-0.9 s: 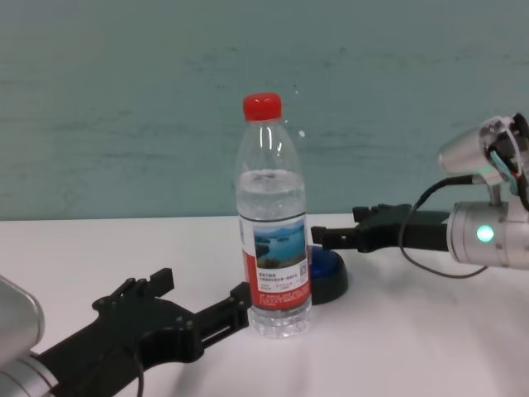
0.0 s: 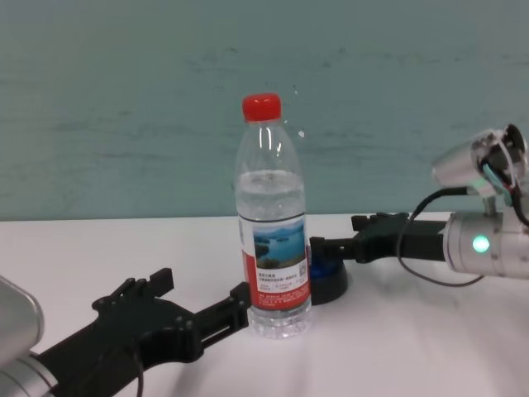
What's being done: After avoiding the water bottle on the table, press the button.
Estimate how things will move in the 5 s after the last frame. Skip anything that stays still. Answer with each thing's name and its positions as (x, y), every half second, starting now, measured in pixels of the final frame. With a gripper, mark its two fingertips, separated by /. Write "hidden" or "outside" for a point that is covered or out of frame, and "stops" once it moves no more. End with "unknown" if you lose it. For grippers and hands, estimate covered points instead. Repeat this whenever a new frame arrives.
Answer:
robot's right gripper: (315, 250)/(355, 230) (321, 216)/(362, 197) (347, 197)/(389, 179) (405, 179)/(449, 162) (453, 171)/(502, 154) (467, 176)/(521, 159) (442, 199)/(500, 182) (402, 235)/(461, 216) (365, 260)/(427, 238) (358, 267)/(422, 239) (359, 275)/(423, 245)

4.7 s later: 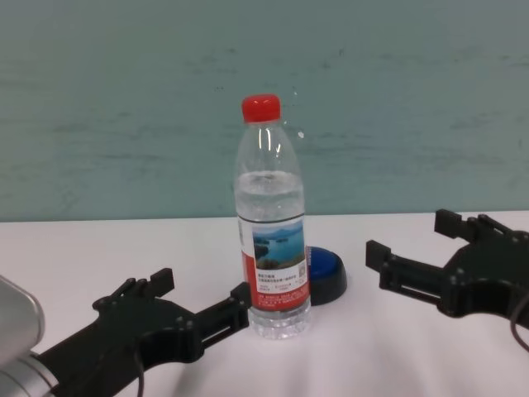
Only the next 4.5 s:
robot's right gripper: (360, 266)/(424, 237) (361, 287)/(424, 257) (375, 308)/(435, 280) (398, 301)/(458, 277) (414, 300)/(474, 279) (417, 309)/(477, 290) stops

